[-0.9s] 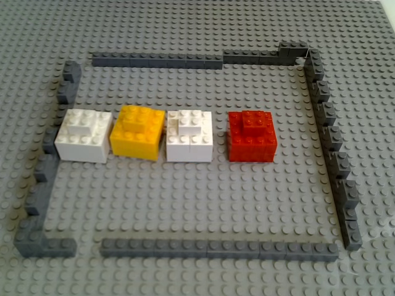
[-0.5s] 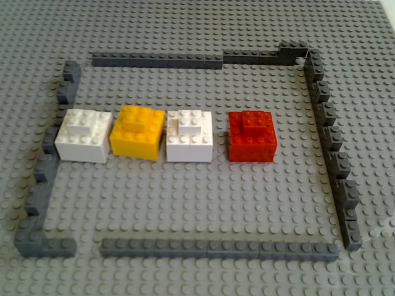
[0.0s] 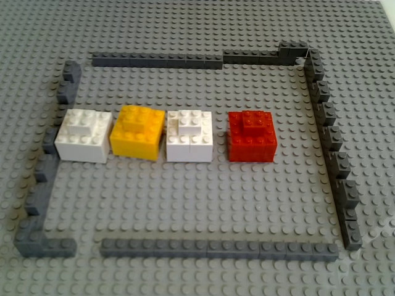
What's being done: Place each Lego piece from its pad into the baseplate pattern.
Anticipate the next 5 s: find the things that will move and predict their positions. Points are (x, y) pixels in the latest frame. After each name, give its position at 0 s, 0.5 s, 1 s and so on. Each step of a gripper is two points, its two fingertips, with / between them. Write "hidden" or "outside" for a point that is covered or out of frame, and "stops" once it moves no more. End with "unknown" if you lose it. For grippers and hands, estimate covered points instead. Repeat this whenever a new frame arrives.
green Lego block: hidden hidden hidden hidden hidden hidden hidden hidden (33, 110) (77, 62) (130, 37)
left gripper: outside outside outside outside outside outside outside outside (6, 86)/(42, 86) (50, 40)/(87, 37) (104, 17)/(140, 13)

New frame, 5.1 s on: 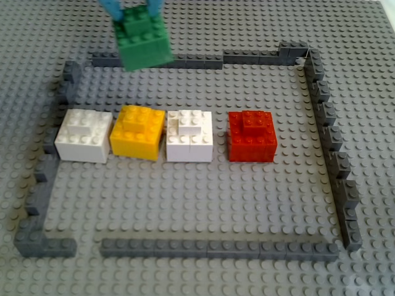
green Lego block: (143, 39) (160, 57) (174, 67) (183, 79) (191, 92) (192, 99) (187, 100) stops
yellow Lego block: hidden (353, 134) (318, 123) (295, 124) (285, 130) (289, 138) stops
red Lego block: (251, 136) (251, 136) (251, 136) (247, 136) (236, 137) stops
left gripper: (118, 19)/(154, 15) (140, 39)/(173, 36) (156, 49)/(188, 48) (166, 61)/(198, 62) (175, 74)/(206, 76) (176, 82)/(207, 84) (173, 81)/(207, 83) (175, 77)/(218, 79) (152, 87)/(200, 95) (117, 111)/(167, 126) outside
right gripper: outside (341, 123)/(381, 118) (305, 112)/(339, 110) (284, 113)/(316, 111) (270, 116)/(306, 115) (271, 119)/(316, 117) (278, 116)/(325, 114) outside outside outside outside

